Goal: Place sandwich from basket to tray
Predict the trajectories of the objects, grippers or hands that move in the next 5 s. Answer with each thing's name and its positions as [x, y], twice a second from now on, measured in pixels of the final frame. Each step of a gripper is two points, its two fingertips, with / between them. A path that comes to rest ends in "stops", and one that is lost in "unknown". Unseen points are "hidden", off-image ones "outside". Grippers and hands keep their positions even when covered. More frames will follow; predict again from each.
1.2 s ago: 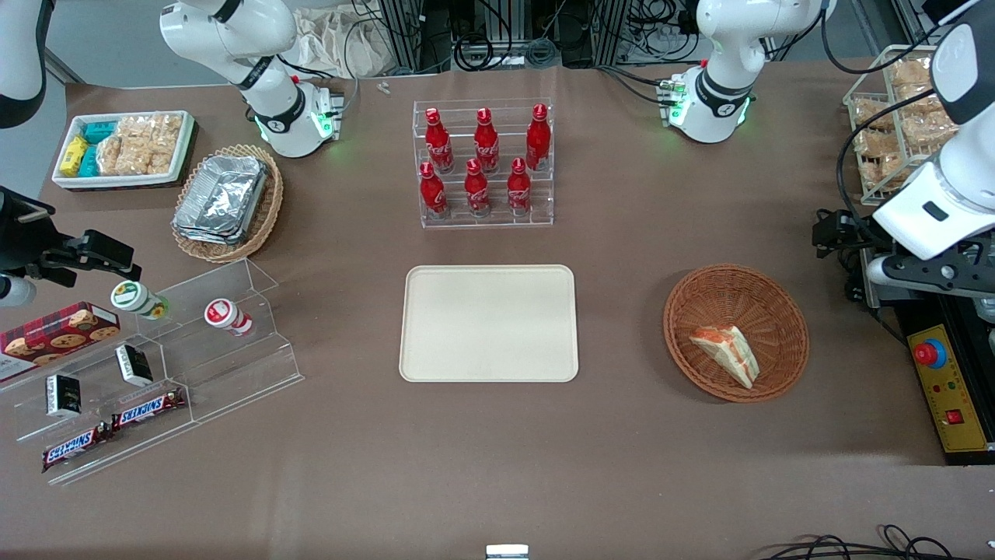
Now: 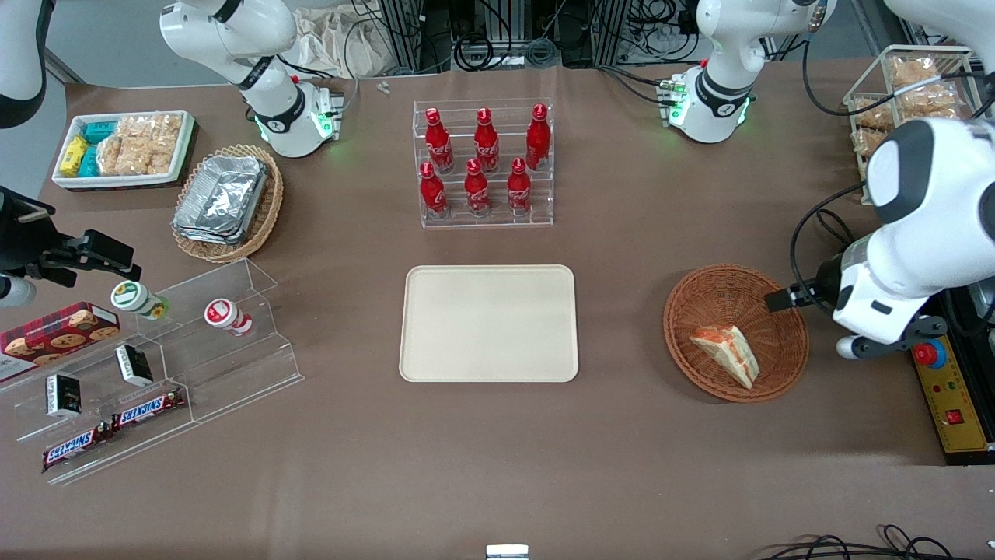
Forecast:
wrapped triangular sandwich: [726, 353] [726, 353] [726, 353] [726, 353] [726, 354] [727, 356] [727, 358] [717, 350] [694, 331] [642, 324] [581, 327]
gripper: [772, 314]/[822, 298] [750, 345]/[782, 315] [728, 357]/[756, 326] [726, 361]/[754, 330] [738, 368]/[766, 335] [725, 369]/[752, 337] [729, 364]/[742, 347] [744, 366]/[751, 357] [744, 340]/[751, 333] [626, 322]/[635, 319] [571, 309]/[579, 308]

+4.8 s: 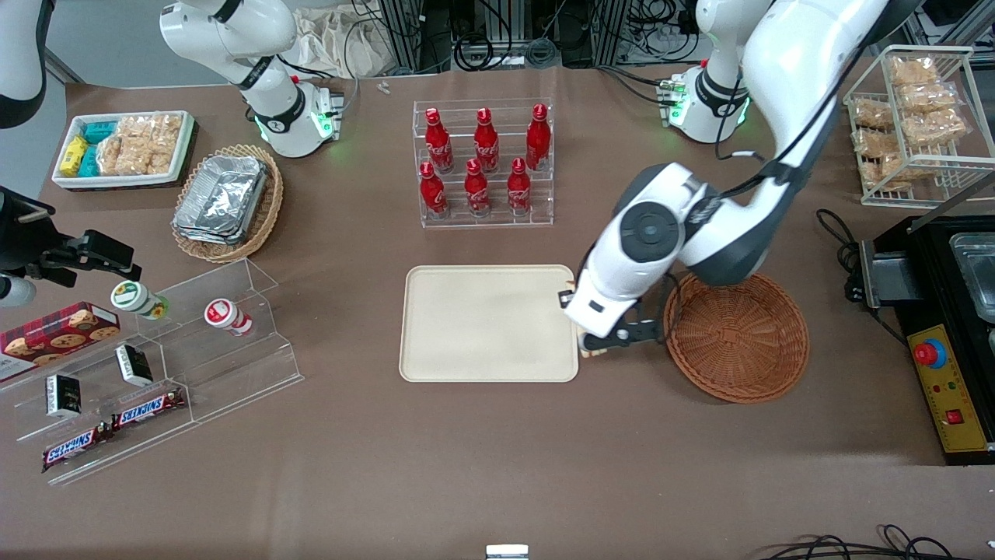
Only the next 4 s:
wrapped triangular sandwich: [591, 330] [566, 324] [560, 324] stops
gripper: [585, 313]/[593, 311] [563, 311]/[571, 310] [552, 320]/[561, 320] [539, 330]/[570, 328] [593, 376]/[640, 360] [687, 354]/[737, 333] [788, 319]/[842, 307] [807, 265]/[865, 264] unknown

